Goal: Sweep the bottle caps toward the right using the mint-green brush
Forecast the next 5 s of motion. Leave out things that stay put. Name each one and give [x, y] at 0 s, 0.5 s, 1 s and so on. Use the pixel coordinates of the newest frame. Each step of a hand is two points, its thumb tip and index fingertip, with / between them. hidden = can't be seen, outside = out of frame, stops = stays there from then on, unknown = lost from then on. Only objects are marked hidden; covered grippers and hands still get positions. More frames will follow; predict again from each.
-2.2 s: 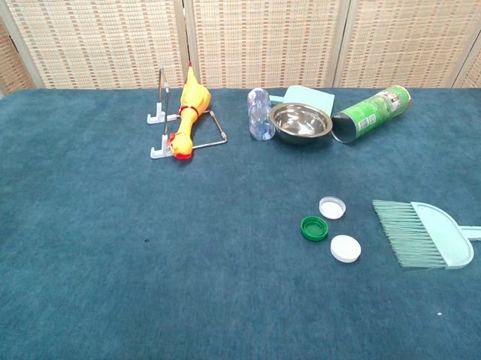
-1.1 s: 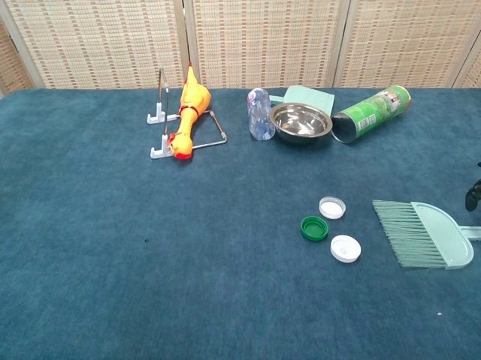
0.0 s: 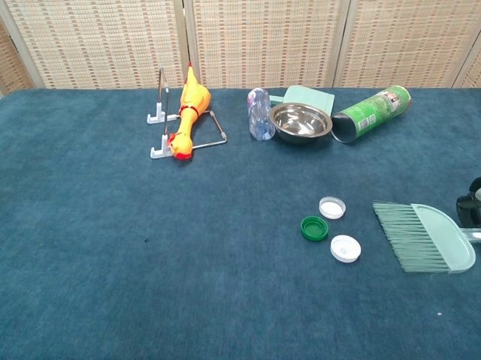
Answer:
mint-green brush: [439, 237] [434, 217] [395, 191] [319, 206] [322, 206] [372, 188] [430, 167] [434, 159] [372, 197] [361, 234] [397, 215]
green bottle cap: [314, 228] [314, 228] [314, 228] hidden hidden hidden hidden hidden [446, 183] hidden hidden
white bottle cap: [346, 248] [346, 248] [346, 248] [346, 248] [347, 249] [354, 254] [354, 254] [354, 254] [354, 254] hidden hidden
translucent bottle cap: [332, 208] [332, 208] [332, 208] hidden hidden hidden hidden [411, 167] [411, 167] hidden hidden
right robot hand: [479, 241]/[470, 187] [479, 228]/[479, 154] [446, 190]/[434, 103] [362, 154]/[324, 98] [356, 157]/[314, 114] [404, 144]/[365, 109] [461, 122]/[431, 88] [471, 115]/[448, 71] [422, 155]/[371, 100] [395, 175]/[338, 138] [417, 160]/[358, 132]

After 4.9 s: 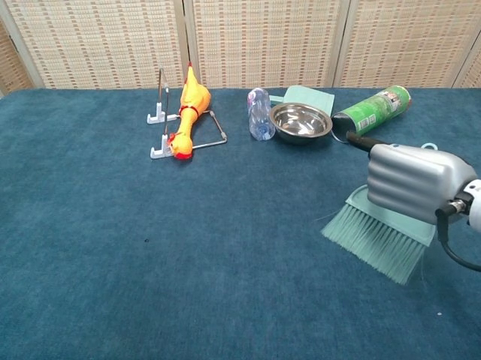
mint-green brush: [386, 220] [438, 191] [465, 163] [465, 136] [440, 130] [437, 144] [467, 146] [460, 130] [417, 142] [431, 149] [461, 154]
white bottle cap: hidden [405, 220] [452, 191] [479, 175] [479, 175] [479, 175] hidden [479, 175] [479, 175] [479, 175] hidden
translucent bottle cap: hidden [411, 167] [411, 167] [411, 167] [411, 167] hidden [413, 167] [413, 167] hidden hidden [435, 167]
right robot hand: [407, 165]/[347, 136] [455, 138]/[402, 115] [478, 108]/[451, 80] [479, 81]/[478, 38] [474, 79]/[459, 23] [463, 94]/[429, 46] outside outside [461, 102]/[439, 49] [464, 105]/[437, 62] [479, 106]/[467, 67]

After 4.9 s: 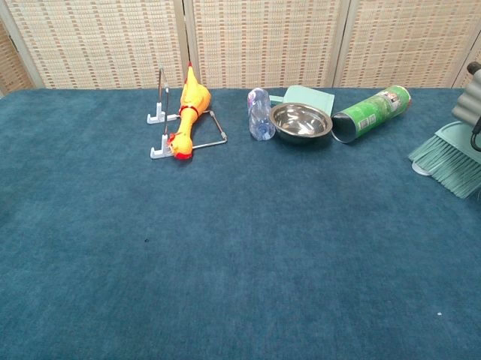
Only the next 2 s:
mint-green brush: [457, 154] [477, 156] [468, 132] [454, 146] [445, 214]
translucent bottle cap: [424, 166] [478, 168] [467, 164] hidden [467, 164]
right robot hand: [479, 106]/[467, 67] outside outside outside [479, 196]/[479, 128]

